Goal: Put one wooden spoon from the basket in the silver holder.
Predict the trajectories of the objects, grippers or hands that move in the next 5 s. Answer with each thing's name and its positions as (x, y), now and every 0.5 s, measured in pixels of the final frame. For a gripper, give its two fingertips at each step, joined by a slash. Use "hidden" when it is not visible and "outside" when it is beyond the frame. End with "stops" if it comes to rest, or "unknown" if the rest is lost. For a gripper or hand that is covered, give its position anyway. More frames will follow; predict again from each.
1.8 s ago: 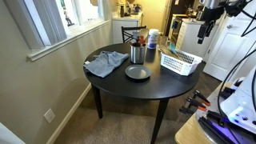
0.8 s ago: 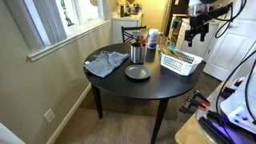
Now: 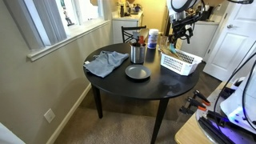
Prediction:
gripper: (188, 44)/(176, 48) (183, 46)/(171, 50) (183, 46)/(171, 50) (178, 44)/(167, 49) (175, 45)/(164, 51) (173, 47)/(163, 53) (172, 47)/(162, 52) (175, 45)/(165, 52) (175, 45)/(166, 52) (174, 48)/(169, 52) (172, 48)/(171, 49)

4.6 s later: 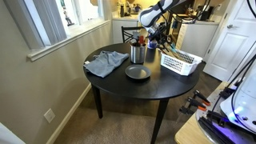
wooden spoon: (176, 54) (176, 52) (178, 35) (175, 26) (164, 23) (154, 22) (148, 24) (147, 22) (147, 22) (148, 28) (150, 34)
gripper: (173, 48)/(169, 51) (172, 47)/(171, 48) (174, 28)/(173, 29) (173, 18)/(171, 19) (165, 13)/(163, 14) (155, 12)/(154, 12) (149, 17)/(148, 17) (150, 11)/(149, 10) (151, 9)/(149, 8) (152, 19)/(151, 19) (154, 25)/(153, 24)

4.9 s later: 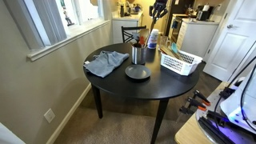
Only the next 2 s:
wooden spoon: (150, 33) (150, 38) (149, 41) (146, 45) (146, 45)
gripper: (154, 24)/(153, 23) (156, 31)/(154, 30) (159, 33)/(152, 32) (157, 29)/(148, 24) (156, 28)/(147, 24)

